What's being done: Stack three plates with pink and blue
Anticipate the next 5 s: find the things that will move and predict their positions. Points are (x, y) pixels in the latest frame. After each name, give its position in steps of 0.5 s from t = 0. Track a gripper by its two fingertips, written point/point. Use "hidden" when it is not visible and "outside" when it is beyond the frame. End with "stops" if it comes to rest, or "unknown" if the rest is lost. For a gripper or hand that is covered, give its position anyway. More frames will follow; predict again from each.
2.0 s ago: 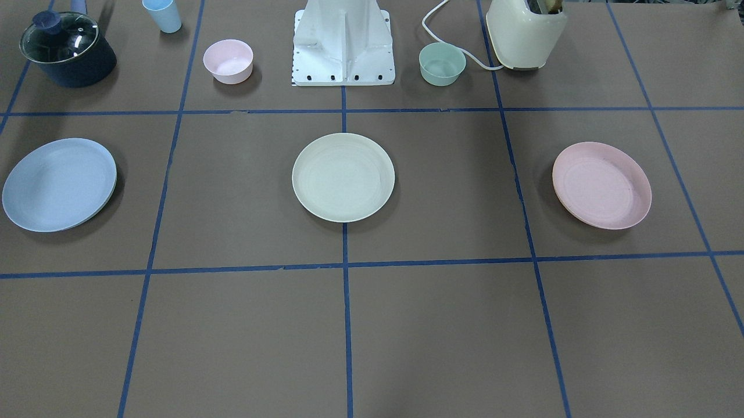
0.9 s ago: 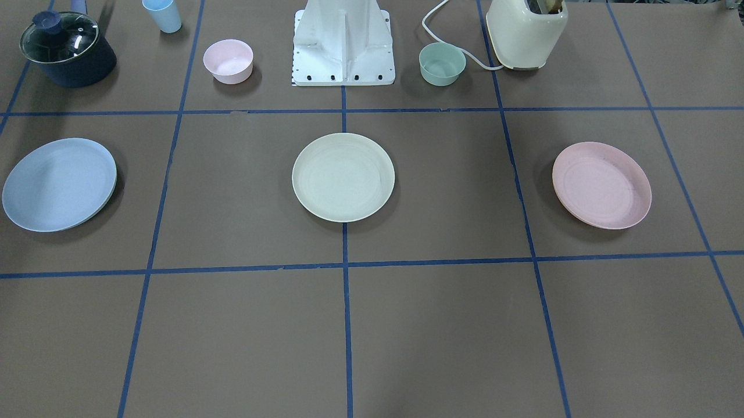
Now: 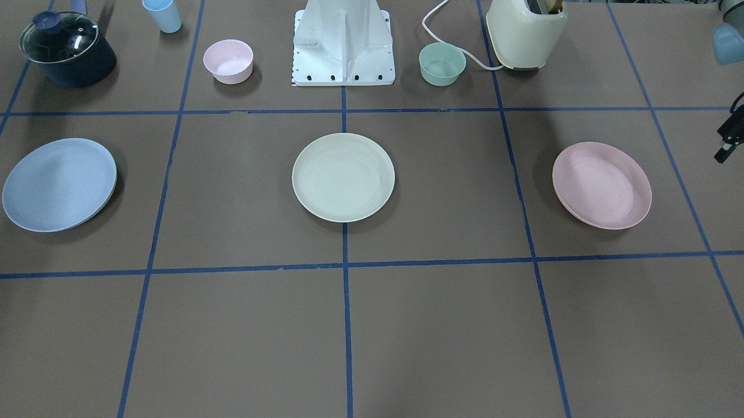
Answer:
pink plate: (602, 185) (602, 185) (602, 185) (594, 181) (581, 176) (539, 168) (480, 167) (419, 167) (357, 167) (344, 170) (343, 174)
robot's left gripper: outside/(721, 161) (697, 188)/(661, 182) (664, 189)/(632, 183) (644, 190)/(637, 188) (626, 181)/(625, 180) (596, 178)/(594, 178) (505, 178)/(504, 178) (419, 175)/(417, 175) (399, 172)/(398, 172) (399, 174)/(396, 173) (437, 180)/(402, 170)

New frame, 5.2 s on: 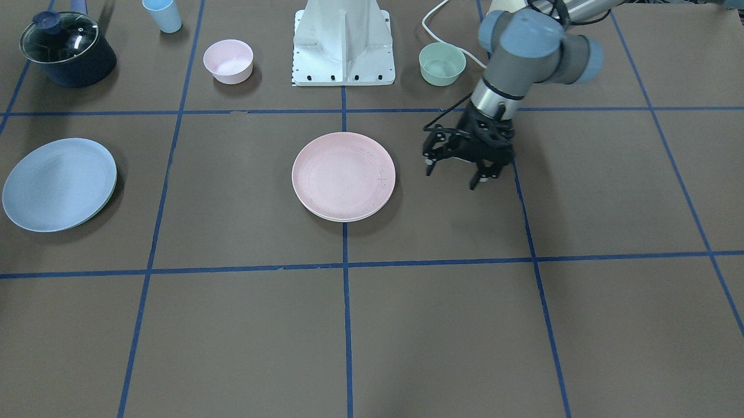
blue plate: (59, 185) (59, 185) (59, 185) (59, 185) (59, 185) (92, 190) (136, 197) (188, 197) (274, 174) (342, 157) (342, 165)
robot's left gripper: (494, 189)/(454, 175) (645, 191)/(598, 172) (677, 187)/(628, 168) (678, 187)/(628, 167) (678, 187)/(628, 168) (678, 187)/(629, 168) (724, 186)/(670, 168) outside outside outside outside
robot's right gripper: outside outside (20, 168)/outside (29, 176)/(7, 180) (31, 183)/(13, 187) (30, 185)/(27, 186) (61, 195)/(59, 196) (137, 212)/(135, 212) (237, 184)/(235, 185) (296, 157)/(295, 158) (297, 159)/(295, 160)

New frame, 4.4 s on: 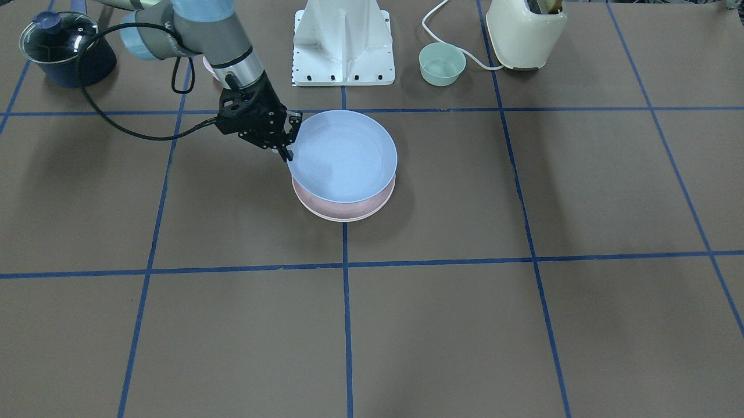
blue plate: (342, 156) (342, 163) (343, 171) stops
robot's right gripper: (290, 159)/(288, 160) (298, 158)/(296, 159) (295, 165)/(291, 166) (298, 168)/(265, 173) (200, 193)/(150, 207) (45, 194)/outside outside outside outside stops

